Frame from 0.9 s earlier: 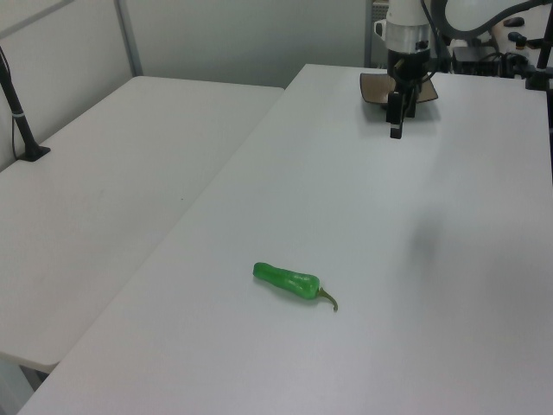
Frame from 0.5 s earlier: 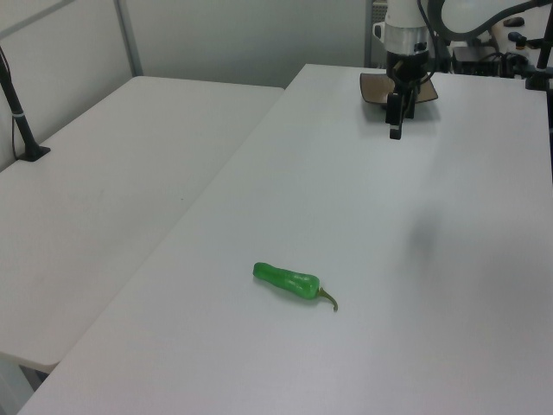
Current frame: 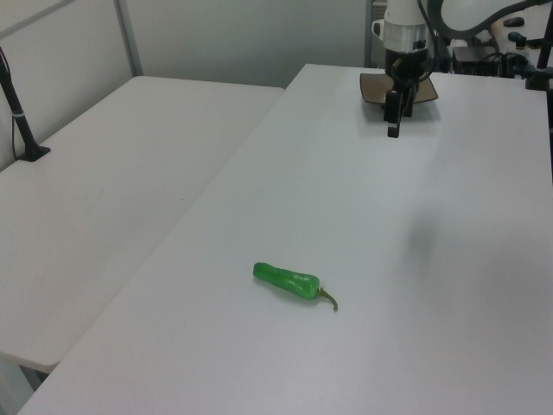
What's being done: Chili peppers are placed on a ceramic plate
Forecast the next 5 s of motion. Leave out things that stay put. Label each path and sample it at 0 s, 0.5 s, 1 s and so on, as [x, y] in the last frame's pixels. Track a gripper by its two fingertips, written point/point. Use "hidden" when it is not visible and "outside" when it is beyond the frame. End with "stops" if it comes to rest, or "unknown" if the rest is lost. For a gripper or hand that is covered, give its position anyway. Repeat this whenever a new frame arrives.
green chili pepper: [292, 283] [292, 283] [292, 283] [292, 283] [292, 281] [291, 279] [280, 247] [293, 184] [326, 129] [360, 89] [385, 67]
gripper: [406, 117]/[393, 136] [363, 132]/[343, 146] [311, 189]/[288, 201] [304, 256]/[285, 276] [302, 275]/[288, 296] [294, 281]/[287, 290] [284, 251]/[278, 259] [293, 188]/[287, 196] [330, 136]/[325, 141] [365, 92]/[360, 96] [385, 72]/[380, 75]

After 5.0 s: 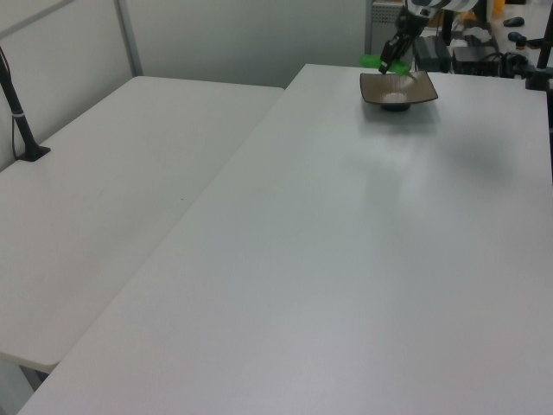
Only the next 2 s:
green chili pepper: [387, 65] [397, 90] [402, 95] stops
gripper: [387, 71]/[382, 73] [402, 73]/[391, 77] [399, 71]/[384, 77] [382, 81]/[367, 88] [390, 79]/[377, 87]

